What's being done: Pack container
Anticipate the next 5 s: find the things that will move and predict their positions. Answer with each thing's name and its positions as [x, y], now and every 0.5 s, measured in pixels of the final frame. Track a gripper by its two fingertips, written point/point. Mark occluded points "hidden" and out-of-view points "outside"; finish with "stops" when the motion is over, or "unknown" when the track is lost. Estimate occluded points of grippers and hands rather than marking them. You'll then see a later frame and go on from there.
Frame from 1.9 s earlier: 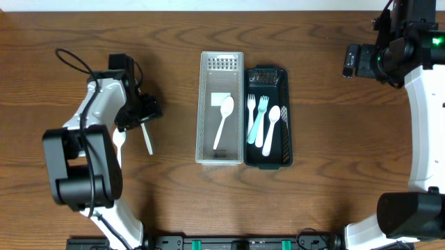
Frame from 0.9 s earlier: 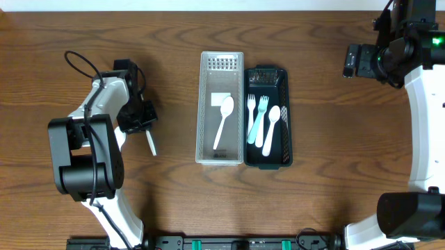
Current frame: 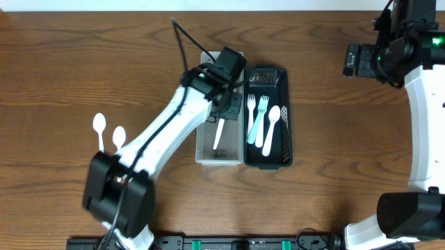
white plastic spoon: [119, 153] [119, 153] [119, 153] [119, 153] [119, 153] [119, 153] [125, 144] [131, 135] [188, 106] hidden [222, 136]
robot's left gripper: [225, 109]/[226, 109] [184, 104]/[205, 107] [102, 118]/[130, 109] [104, 150]/[133, 141] [111, 150]/[139, 143] [117, 152]/[139, 147] [126, 151]/[131, 150] [130, 142]/[131, 142] [188, 99]/[188, 100] [215, 117]/[222, 118] [180, 106]/[199, 107]

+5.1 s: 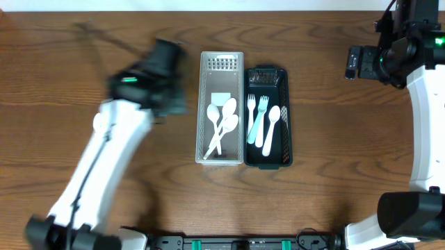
white plastic spoon: [100, 139] [100, 139] [100, 139] [100, 139] [100, 139] [102, 138] [106, 136] [112, 137] [141, 136] [191, 116] [213, 124]
robot's left gripper: [151, 102]/[173, 101] [69, 123]/[92, 112] [91, 143]/[110, 135] [96, 139]/[110, 134] [96, 137]/[110, 132] [101, 135]/[110, 132] [105, 134]/[108, 133] [107, 133]/[108, 133] [135, 132]/[135, 132] [202, 100]/[203, 100] [212, 107]/[227, 112]

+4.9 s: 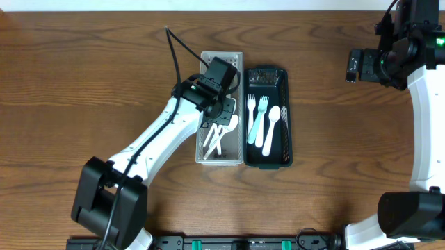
white plastic spoon: [215, 129] [216, 107] stops
white plastic spoon: [214, 122] [209, 130] stops
robot's left gripper: [214, 109]/[224, 112] [169, 62]/[206, 66] [86, 44]/[125, 35] [107, 76]/[147, 72] [117, 128]/[156, 126] [118, 134]/[156, 133] [123, 154]/[160, 152] [125, 168]/[161, 166] stops
robot's right gripper: [348, 71]/[388, 76] [353, 25]/[393, 30] [352, 4]/[392, 8] [372, 29]/[413, 36] [344, 111]/[384, 115] [339, 130]/[379, 132] [340, 131]/[380, 134] [330, 129]/[370, 129] [326, 139]/[366, 136] stops

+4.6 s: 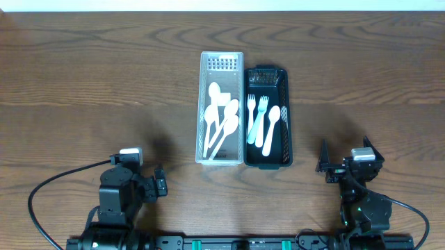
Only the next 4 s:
robot's left gripper: [125, 168]/[161, 167] [125, 168]/[161, 167] [124, 168]/[160, 167] [97, 146]/[137, 140] [117, 140]/[153, 138] stops

